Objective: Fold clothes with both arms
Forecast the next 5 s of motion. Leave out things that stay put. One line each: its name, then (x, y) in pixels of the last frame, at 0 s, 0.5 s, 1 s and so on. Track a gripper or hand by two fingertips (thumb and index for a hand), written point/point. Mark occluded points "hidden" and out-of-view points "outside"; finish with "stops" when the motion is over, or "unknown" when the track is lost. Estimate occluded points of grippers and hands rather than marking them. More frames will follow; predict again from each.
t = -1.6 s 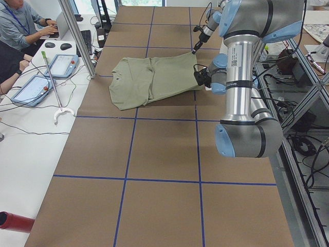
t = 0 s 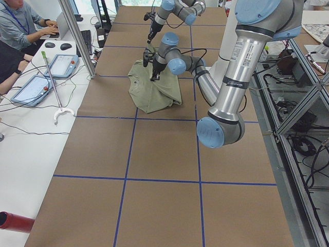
olive green shirt: (155, 86) (154, 86) (153, 85) (153, 85) (153, 85) (152, 85) (152, 85) (152, 85) (152, 85) (150, 87) (147, 91)
human hand on the left: (56, 28)/(59, 30) (54, 29)/(57, 32) (53, 31)/(56, 33) (53, 31)/(56, 33) (49, 27)/(52, 29) (38, 16)/(38, 16) (27, 6)/(25, 4) (39, 21)/(39, 21) (51, 36)/(54, 38) (54, 40)/(58, 42) (54, 40)/(58, 42)
human hand on the right: (53, 25)/(57, 25) (53, 26)/(57, 26) (53, 26)/(57, 26) (53, 26)/(57, 26) (53, 26)/(57, 26) (53, 26)/(57, 27) (53, 26)/(57, 27) (55, 24)/(59, 24) (58, 21)/(61, 21) stops
robot's left gripper: (153, 81)/(153, 81) (140, 93)/(140, 93) (133, 104)/(133, 104) (136, 104)/(137, 97) (160, 106)/(161, 95) (175, 107)/(174, 98) (176, 105)/(175, 98) (176, 105)/(175, 99) (175, 102)/(175, 101) (174, 103)/(174, 102) (152, 112)/(152, 112)
robot's right gripper: (149, 44)/(149, 43) (139, 53)/(139, 53) (136, 58)/(137, 57) (135, 58)/(137, 55) (135, 57)/(139, 52) stops

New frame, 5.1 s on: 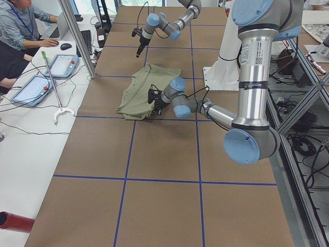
olive green shirt: (146, 92) (138, 98) (130, 104) (127, 107) stops
robot's left gripper: (144, 115)/(144, 114) (106, 118)/(106, 117) (98, 127)/(98, 127) (104, 138)/(108, 132) (107, 138)/(116, 127) (109, 138)/(118, 127) stops
robot's right gripper: (137, 58)/(141, 52) (139, 59)/(142, 54) (140, 60)/(143, 55) (138, 63)/(141, 57) (129, 75)/(134, 69) (129, 84)/(133, 78) (132, 86)/(135, 81) (133, 87)/(135, 82) (134, 87)/(135, 83) stops

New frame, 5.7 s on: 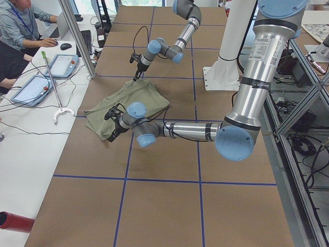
olive green shirt: (127, 107) (139, 97) (151, 87) (155, 84) (157, 83) stops
robot's right gripper: (134, 81)/(134, 81) (145, 72)/(145, 72) (165, 64)/(165, 64) (175, 62)/(175, 62) (179, 64)/(179, 63) (175, 64)/(174, 60) (170, 70)/(168, 62) (170, 74)/(168, 66) (170, 75)/(168, 68) (169, 73)/(168, 69) (169, 66)/(169, 65)

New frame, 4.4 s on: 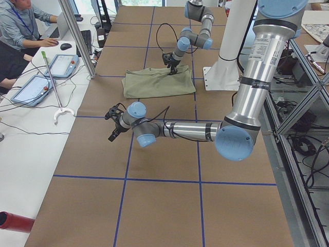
black smartphone: hidden hidden hidden hidden hidden (60, 11) (58, 12) (55, 12) (50, 13) stops
human hand on the right: (58, 21)/(62, 20) (58, 21)/(62, 20) (58, 21)/(62, 20) (58, 21)/(62, 20) (59, 18)/(61, 16) (59, 14)/(61, 12) (57, 15)/(58, 10) (53, 16)/(53, 11) (46, 15)/(49, 15) stops
robot's right gripper: (170, 74)/(168, 68) (169, 67)/(168, 66) (170, 63)/(169, 60) (172, 64)/(169, 55) (178, 72)/(176, 63) (179, 72)/(178, 63) (179, 68)/(178, 58) (181, 62)/(179, 52) (174, 64)/(172, 55) (158, 70)/(157, 62) (156, 74)/(155, 66)

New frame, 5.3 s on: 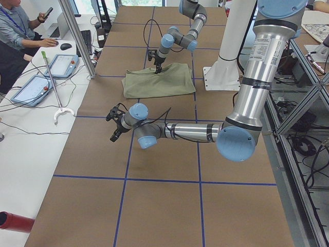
robot's left gripper: (112, 139)/(120, 128) (112, 139)/(120, 128) (112, 140)/(120, 129) (116, 138)/(123, 126) (134, 121)/(139, 108) (162, 101)/(162, 87) (178, 94)/(175, 84) (189, 91)/(185, 82) (195, 93)/(191, 84) stops
robot's right gripper: (157, 74)/(156, 66) (156, 72)/(154, 63) (154, 67)/(152, 59) (152, 62)/(151, 55) (159, 55)/(159, 48) (167, 54)/(169, 52) (171, 55)/(174, 55) (172, 56)/(175, 56) stops

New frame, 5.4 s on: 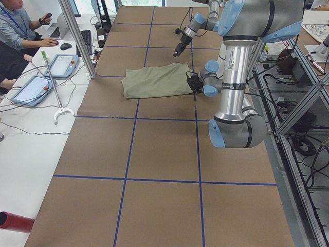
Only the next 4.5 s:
olive green shirt: (159, 81) (159, 81) (159, 81) (159, 81) (159, 81) (159, 81) (159, 81) (164, 78) (168, 79) (170, 79)
robot's left gripper: (194, 92)/(192, 88) (193, 89)/(193, 88) (193, 88)/(193, 88) (193, 88)/(193, 88) (193, 88)/(193, 87) (193, 87)/(193, 87) (194, 82)/(193, 82) (199, 66)/(199, 66) (199, 59)/(199, 59) (179, 69)/(179, 69)
robot's right gripper: (174, 57)/(177, 57) (178, 62)/(181, 61) (181, 67)/(185, 66) (183, 69)/(187, 67) (184, 71)/(187, 69) (184, 71)/(186, 70) (183, 67)/(183, 67) (188, 54)/(188, 54) (190, 46)/(190, 46) (172, 54)/(173, 54)

